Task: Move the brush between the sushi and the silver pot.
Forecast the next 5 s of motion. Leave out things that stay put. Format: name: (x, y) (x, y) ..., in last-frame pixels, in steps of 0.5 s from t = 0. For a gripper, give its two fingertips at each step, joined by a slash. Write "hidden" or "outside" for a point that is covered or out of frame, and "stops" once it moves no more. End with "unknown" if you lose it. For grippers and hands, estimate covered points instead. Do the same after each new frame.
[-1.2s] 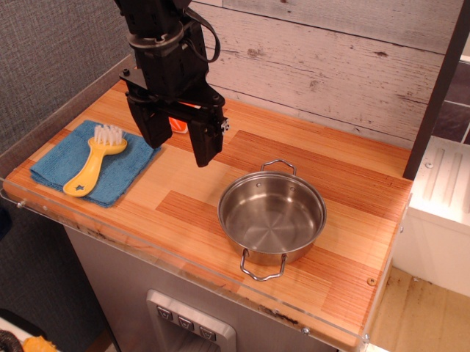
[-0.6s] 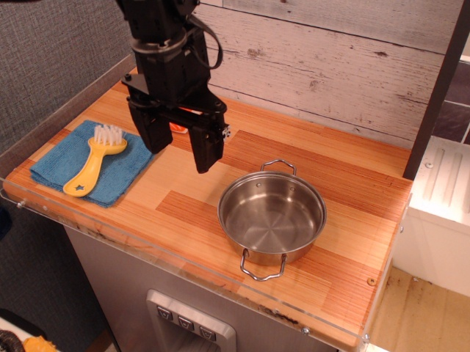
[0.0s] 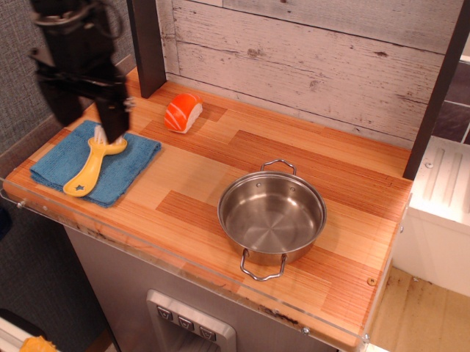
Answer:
yellow brush with white bristles: (96, 157) (96, 157) (96, 157) (96, 157) (97, 155) (98, 146) (98, 133) (151, 104) (231, 119) (243, 140) (244, 145)
black robot gripper: (69, 122)/(115, 141) (50, 143)/(96, 159) (55, 157)/(99, 172) (63, 160)/(104, 174) (74, 159)/(104, 170) (81, 152)/(101, 160) (80, 140)/(100, 147) (133, 110)/(153, 116) (216, 128)/(235, 134) (228, 148)/(246, 154) (219, 137)/(254, 150)

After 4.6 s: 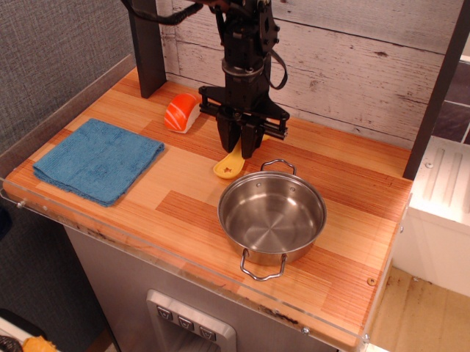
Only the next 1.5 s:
black robot gripper: (228, 151)/(246, 158) (216, 133)/(256, 148) (183, 105)/(233, 123) (137, 119)/(187, 136)

